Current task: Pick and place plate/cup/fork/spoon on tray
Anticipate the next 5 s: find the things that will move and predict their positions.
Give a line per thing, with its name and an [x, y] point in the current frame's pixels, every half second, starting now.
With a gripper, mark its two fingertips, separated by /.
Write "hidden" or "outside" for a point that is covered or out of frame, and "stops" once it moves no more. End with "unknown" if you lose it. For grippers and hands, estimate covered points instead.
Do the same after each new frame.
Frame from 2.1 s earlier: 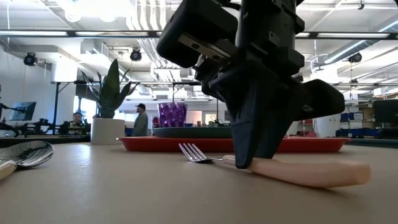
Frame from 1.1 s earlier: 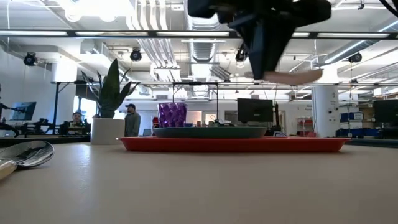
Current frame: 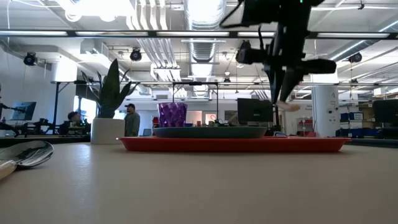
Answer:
fork with wooden handle: [279, 103] [302, 127] [298, 137] [303, 143] stops
robot's left gripper: outside outside outside outside outside outside [44, 8]/[43, 8] [42, 37]/[42, 37] [56, 20]/[56, 20] outside outside
robot's right gripper: [269, 117]/[271, 117] [288, 142]/[290, 142] [287, 153]/[289, 153] [291, 162]/[293, 162] [288, 161]/[293, 162] [283, 145]/[289, 146] [263, 71]/[264, 71] [256, 47]/[256, 47] [257, 47]/[257, 47] [256, 47]/[256, 47] [254, 43]/[254, 43]

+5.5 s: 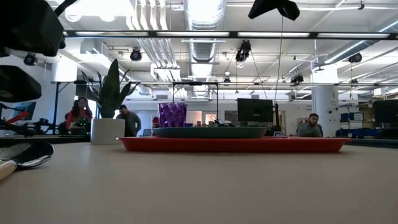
spoon with wooden handle: [17, 159] [70, 158] [122, 156] [143, 156] stops
robot's left gripper: outside outside [135, 182]/[135, 182] [146, 104]/[146, 104] [117, 14]/[117, 14] [94, 2]/[94, 2] [94, 9]/[94, 9] [91, 12]/[91, 12] [79, 9]/[79, 9] [75, 10]/[75, 10] [74, 10]/[74, 10]
robot's right gripper: [253, 30]/[253, 30] [253, 24]/[253, 24] [252, 23]/[252, 23] [249, 19]/[249, 19] [210, 35]/[211, 36] [197, 32]/[200, 42] [185, 41]/[190, 57] [189, 96]/[189, 101] [167, 105]/[168, 110] [154, 134]/[156, 138] [157, 144]/[158, 146]

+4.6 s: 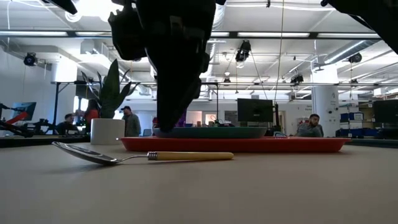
spoon with wooden handle: [143, 156] [143, 156] [143, 156] [143, 156] [143, 156] [147, 156] [152, 156] [149, 107] [226, 11] [248, 41] [268, 71]
robot's left gripper: [75, 9]/[75, 9] [74, 10]/[74, 10] [74, 9]/[74, 9] [73, 10]/[73, 10] [74, 10]/[74, 10] [74, 11]/[74, 11] [75, 11]/[75, 11] [75, 11]/[75, 11] [72, 20]/[72, 20] [71, 16]/[71, 16] [71, 14]/[71, 14]
robot's right gripper: [154, 137]/[156, 140] [157, 147]/[158, 150] [149, 156]/[152, 159] [145, 168]/[150, 169] [157, 199]/[158, 195] outside outside [143, 128]/[145, 128] [226, 21]/[227, 22] [250, 68]/[252, 68] [262, 84]/[263, 85]

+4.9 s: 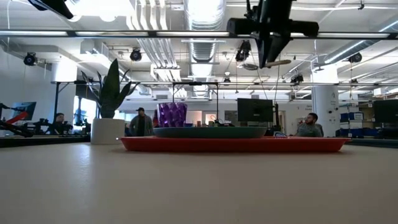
spoon with wooden handle: [266, 65] [275, 96] [284, 127] [284, 134] [283, 142] stops
robot's left gripper: [71, 14]/[71, 14] [71, 14]/[71, 14] [72, 12]/[72, 12] [72, 12]/[72, 12] [72, 12]/[72, 12] [72, 12]/[72, 12] [72, 11]/[72, 11] [73, 11]/[73, 11] outside outside outside
robot's right gripper: [262, 82]/[263, 82] [276, 110]/[278, 110] [273, 142]/[275, 142] [270, 158]/[272, 158] [266, 157]/[267, 158] [269, 159]/[271, 159] [263, 156]/[271, 159] [252, 124]/[259, 127] [246, 0]/[248, 4] outside outside

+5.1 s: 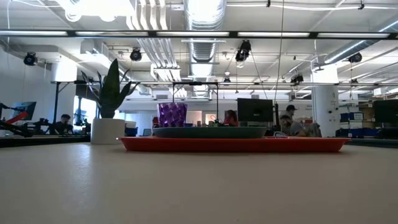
robot's right gripper: outside outside outside/[258, 1] [240, 9]/[242, 10] [253, 41]/[254, 41] [255, 91]/[255, 91] [244, 119]/[244, 119] [231, 120]/[231, 120] [229, 132]/[229, 132] [228, 136]/[228, 136] [229, 140]/[229, 140]

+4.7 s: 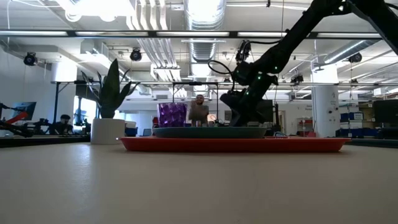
fork with wooden handle: [303, 143] [303, 143] [301, 143] [300, 143] [297, 143] [298, 143] [300, 145] [303, 146] [307, 148] [313, 149] [320, 150]
spoon with wooden handle: [283, 143] [283, 143] [281, 143] [279, 143] [277, 143] [277, 143] [278, 145] [278, 146] [279, 148] [282, 149] [287, 150]
red tray: [233, 144] [233, 144] [231, 144] [230, 144] [229, 144] [227, 144] [220, 146] [213, 147] [207, 149] stops
dark green plate: [210, 133] [210, 133] [208, 133] [207, 133] [206, 133] [205, 133] [196, 133] [188, 133] [180, 133] [172, 133] [171, 133]
purple cup: [172, 119] [172, 119] [170, 119] [169, 119] [168, 119] [166, 119] [157, 118] [148, 117] [142, 116] stops
robot's right gripper: [227, 135]/[227, 135] [232, 148]/[232, 148] [218, 128]/[219, 129] [221, 145]/[221, 145] [215, 128]/[215, 128] [219, 146]/[219, 146] [216, 148]/[216, 148] [206, 150]/[206, 150] [202, 154]/[202, 154] [205, 157]/[205, 157] [219, 149]/[219, 149]

